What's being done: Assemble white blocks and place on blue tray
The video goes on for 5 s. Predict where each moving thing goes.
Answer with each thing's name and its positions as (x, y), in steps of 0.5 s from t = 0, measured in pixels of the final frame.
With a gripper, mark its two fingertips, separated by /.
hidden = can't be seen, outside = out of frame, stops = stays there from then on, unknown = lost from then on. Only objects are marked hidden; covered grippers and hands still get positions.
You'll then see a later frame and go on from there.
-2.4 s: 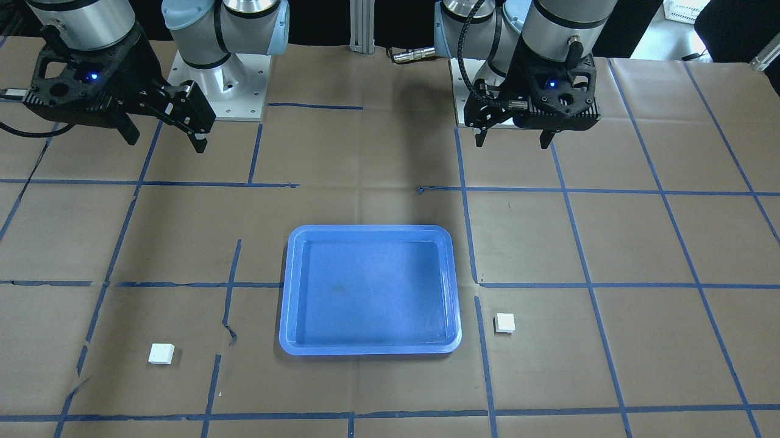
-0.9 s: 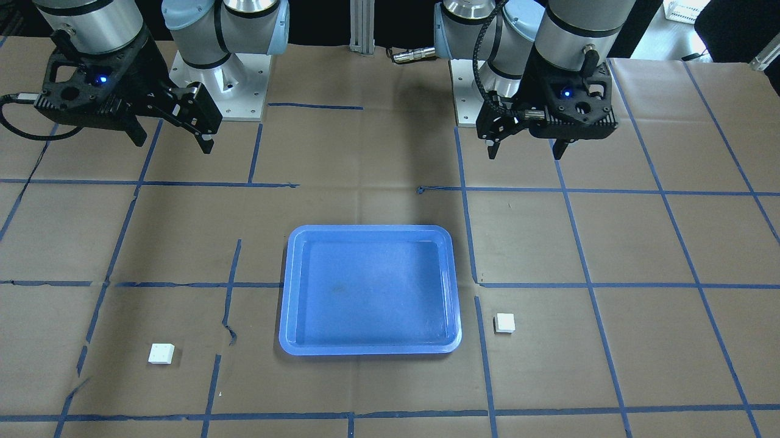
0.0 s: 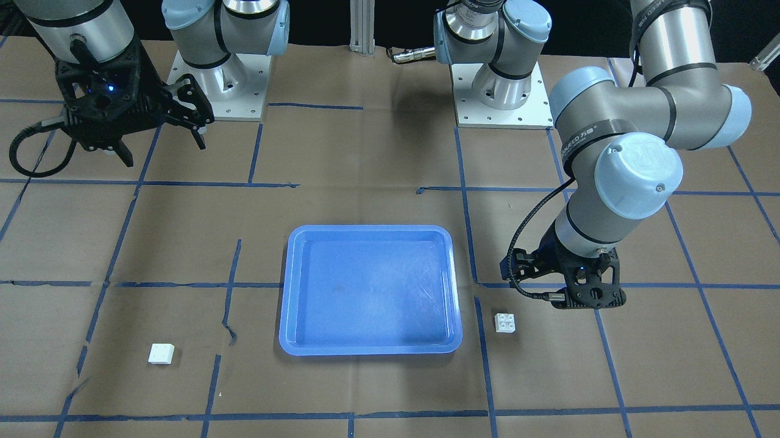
white studded block: (505, 322) (505, 322) (505, 323) (508, 324) (484, 312) (441, 295) (404, 280) (392, 281) (385, 282) hidden hidden
white block: (161, 353) (161, 353) (161, 353) (161, 353) (161, 353) (161, 353) (161, 353) (161, 353) (159, 353) (170, 343) (200, 320)
robot's left gripper: (565, 281)/(514, 282) (546, 321)/(500, 321) (529, 322)/(489, 323) (515, 324)/(498, 324) (496, 316)/(478, 312) (436, 298)/(424, 284) (401, 285)/(400, 269) (387, 284)/(388, 268) (382, 293)/(382, 270) (385, 292)/(384, 251) (424, 247)/(413, 203)
robot's right gripper: (201, 147)/(136, 163) (189, 159)/(137, 197) (140, 187)/(110, 240) (112, 245)/(98, 303) (124, 288)/(111, 345) (138, 312)/(126, 365) (161, 323)/(149, 372) (169, 324)/(156, 370) (169, 340)/(163, 359) (154, 348)/(148, 368) (175, 326)/(170, 345)

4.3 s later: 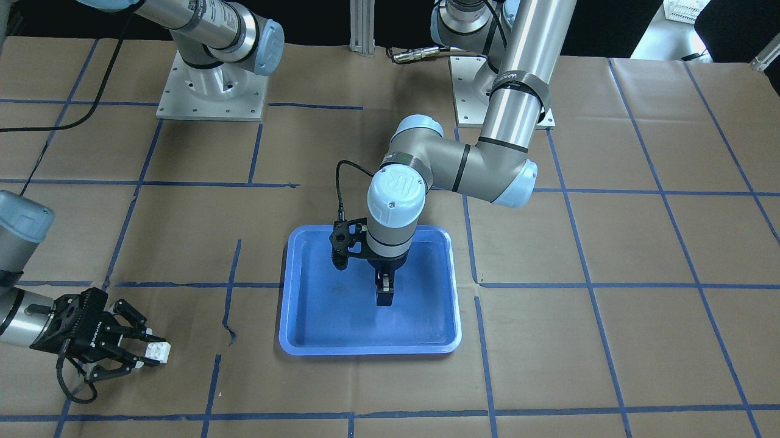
white block: (157, 353) (187, 330) (218, 307) (289, 293) (323, 287) (354, 282) (361, 279) (363, 276) stops
robot's left gripper: (382, 296)/(382, 261) (401, 270)/(397, 227) (452, 219)/(428, 177) (503, 196)/(451, 174) (551, 183)/(491, 181) (550, 166)/(492, 169) (556, 163)/(498, 167) (557, 163)/(499, 167) (561, 168)/(502, 172) stops
robot's right gripper: (162, 345)/(157, 363) (157, 341)/(151, 360) (219, 302)/(217, 320) (295, 286)/(293, 303) (347, 280)/(346, 297) (363, 275)/(361, 291) (366, 268)/(365, 283) (369, 266)/(368, 281) (369, 268)/(368, 283) (370, 273)/(368, 288) (370, 274)/(369, 289)

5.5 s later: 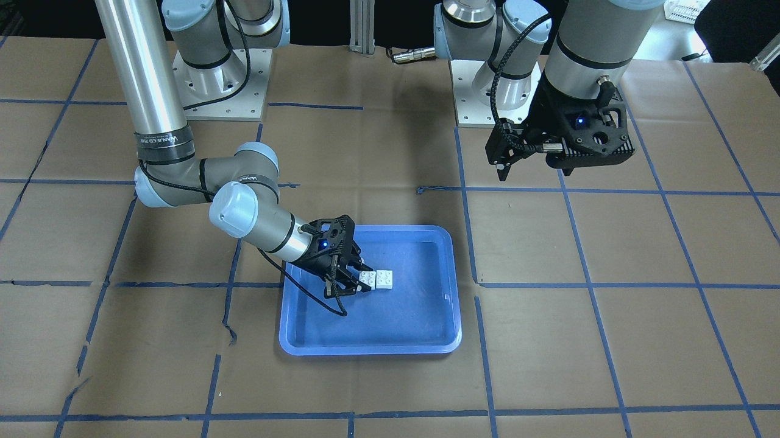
robot's right gripper: (371, 274)/(369, 289) (371, 274)/(370, 289) (371, 273)/(370, 288) (371, 272)/(369, 287) (373, 271)/(371, 286) (374, 271)/(372, 286) (374, 271)/(372, 286) (374, 268)/(371, 289) (374, 267)/(371, 290) (366, 254)/(354, 295) (337, 249)/(312, 289)

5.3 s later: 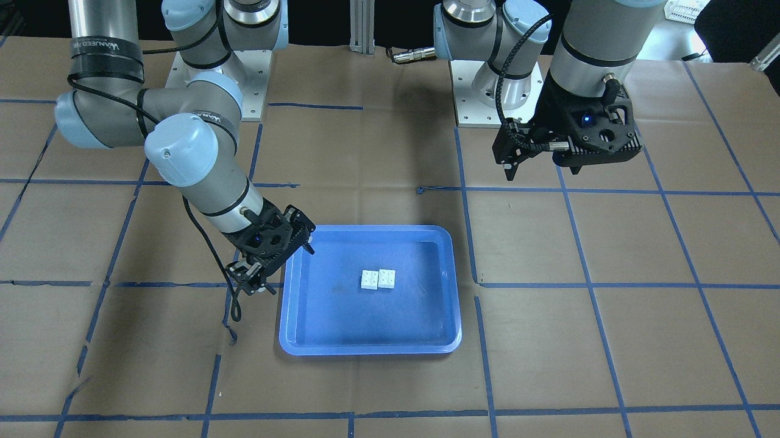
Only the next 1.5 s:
robot's right gripper: (311, 253)/(276, 289) (248, 235)/(196, 258) (214, 184)/(154, 185) (215, 162)/(156, 156)

